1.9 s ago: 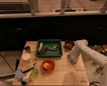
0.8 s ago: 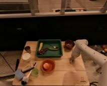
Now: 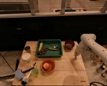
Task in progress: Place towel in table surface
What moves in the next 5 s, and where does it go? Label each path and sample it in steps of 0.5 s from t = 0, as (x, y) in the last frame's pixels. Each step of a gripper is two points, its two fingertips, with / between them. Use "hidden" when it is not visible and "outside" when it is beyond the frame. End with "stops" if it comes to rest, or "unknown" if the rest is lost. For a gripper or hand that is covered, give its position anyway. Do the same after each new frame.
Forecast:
blue-gray folded towel: (76, 56) (76, 56) (76, 59) (75, 65) (73, 69) (71, 71) (71, 72) (70, 73) (69, 72) stops
robot's right gripper: (77, 55)/(76, 55) (77, 56)/(76, 55) (76, 58)/(76, 58) (74, 64)/(73, 64) (73, 68)/(72, 67) (71, 70)/(70, 70) (74, 72)/(66, 70) (76, 72)/(64, 70) (75, 71)/(63, 68) (76, 68)/(64, 65) (76, 65)/(64, 62)

